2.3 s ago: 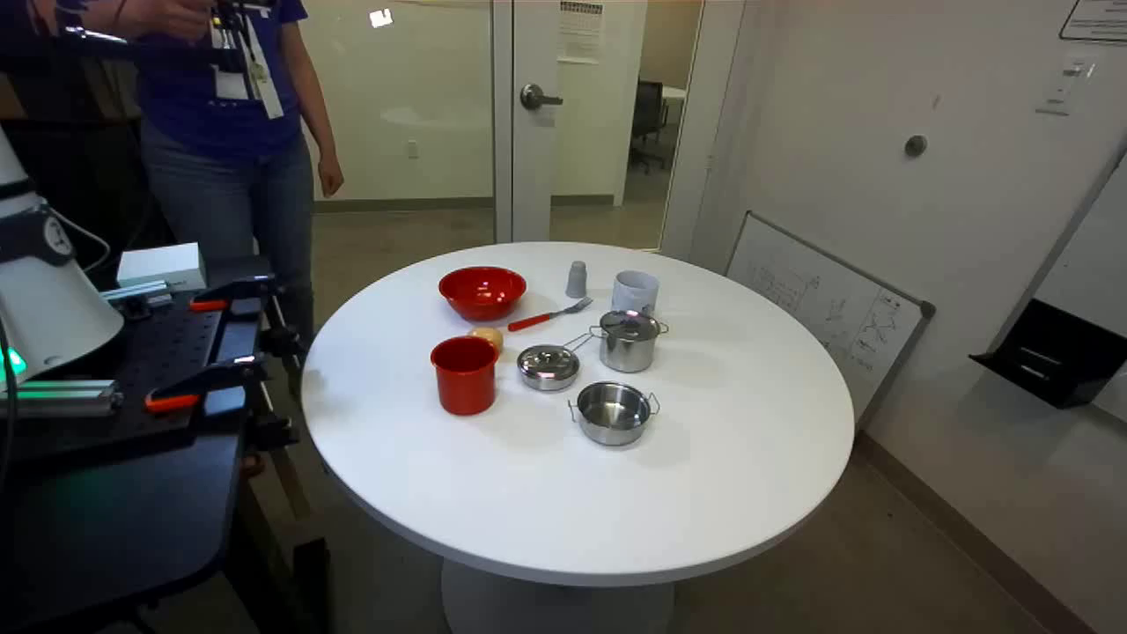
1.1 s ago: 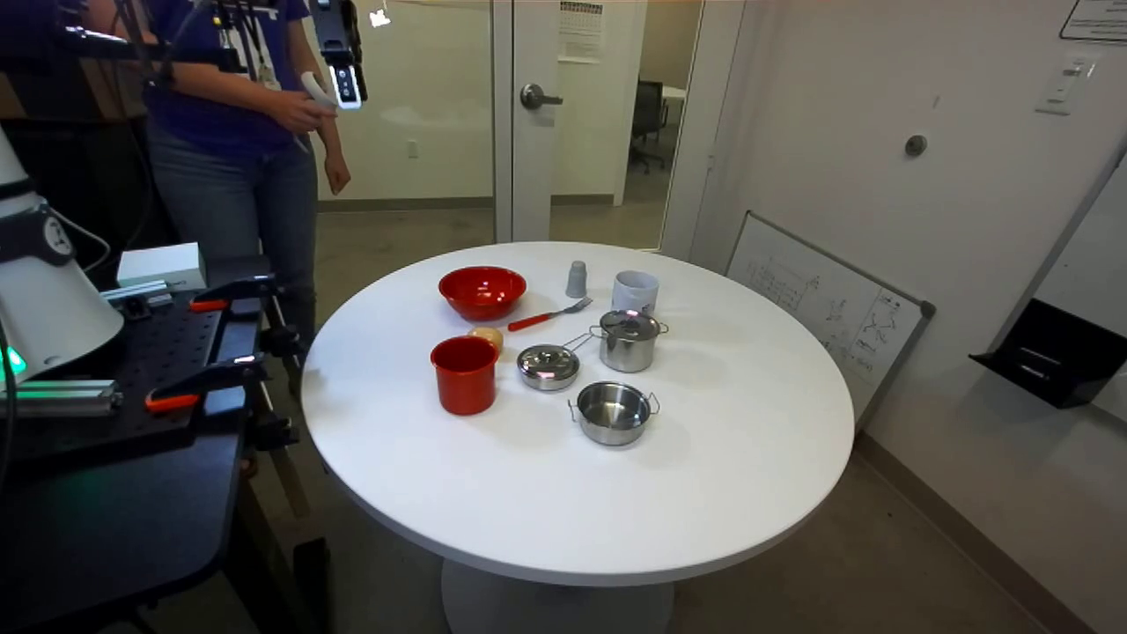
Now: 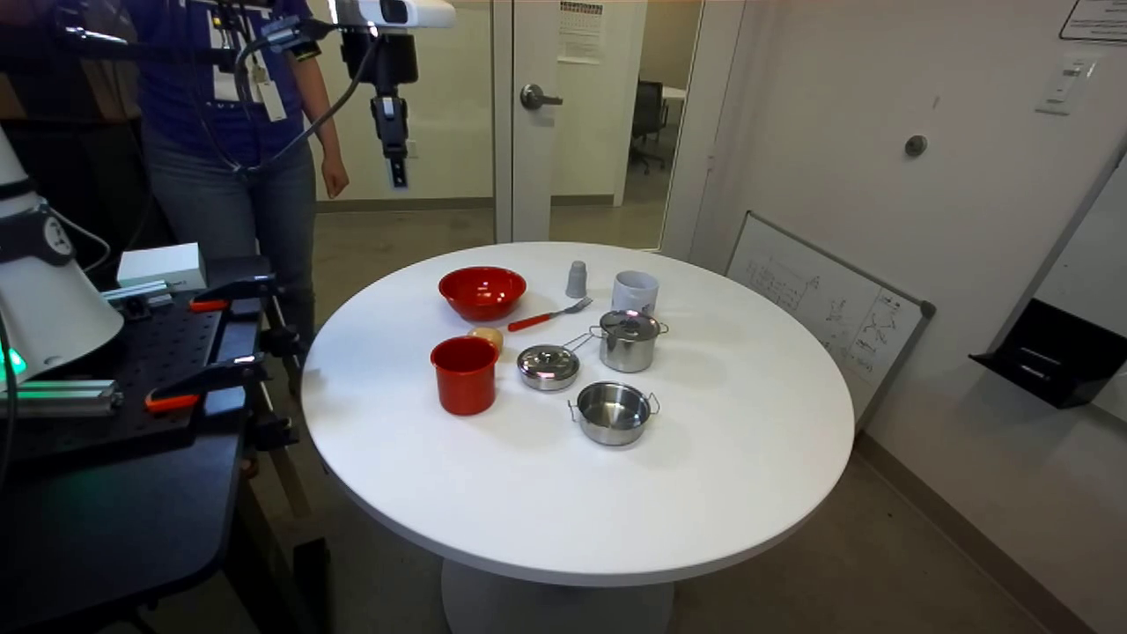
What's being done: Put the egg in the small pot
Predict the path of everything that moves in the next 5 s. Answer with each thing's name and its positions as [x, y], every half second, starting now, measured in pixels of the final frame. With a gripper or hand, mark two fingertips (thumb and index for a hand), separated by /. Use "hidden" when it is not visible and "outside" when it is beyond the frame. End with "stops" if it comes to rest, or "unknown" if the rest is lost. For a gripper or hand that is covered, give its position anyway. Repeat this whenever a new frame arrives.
tan egg: [482, 343] [482, 343] [482, 343] [482, 343] [482, 343] [482, 343] [482, 343] [485, 341] [499, 326] [513, 312] [537, 296]
human hand on the left: outside [180, 5]/[177, 17] [215, 21]/[220, 37] [213, 41]/[219, 56] [212, 61]/[219, 75] [210, 64]/[217, 78] [210, 66]/[217, 80] [201, 64]/[207, 78] [141, 41]/[142, 56] [80, 19]/[78, 34] [44, 5]/[39, 21]
gripper: [406, 189]/[402, 173] [423, 249]/[429, 227] [458, 284]/[462, 259] [473, 312]/[480, 287] [484, 335]/[492, 310] [484, 344]/[494, 319] [481, 347]/[492, 324] [481, 350]/[490, 333] [484, 347]/[491, 334] [502, 335]/[509, 323] [536, 303]/[541, 293]

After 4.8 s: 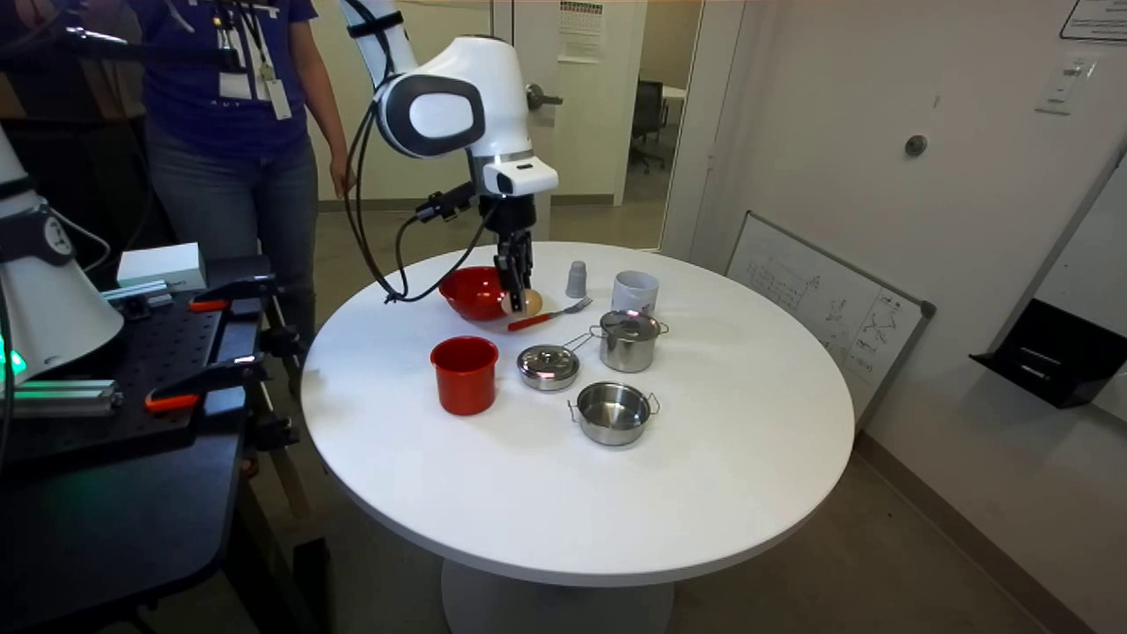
tan egg: [521, 303] [548, 296] [553, 319] [552, 352] [584, 359] [602, 373] [608, 394] [611, 409] stops
human hand on the left: [44, 5]/[39, 21] [41, 5]/[36, 21] outside outside outside [181, 0]/[176, 9] [186, 1]/[179, 12] [191, 2]/[182, 16] [190, 2]/[181, 16] outside outside
gripper: [521, 311]/[527, 300] [556, 303]/[559, 294] [548, 310]/[552, 300] [547, 360]/[557, 345] [583, 365]/[593, 350] [599, 381]/[609, 367] [606, 404]/[616, 390] [607, 419]/[618, 404] [606, 420]/[624, 397] [616, 414]/[635, 390] [646, 368]/[665, 343]

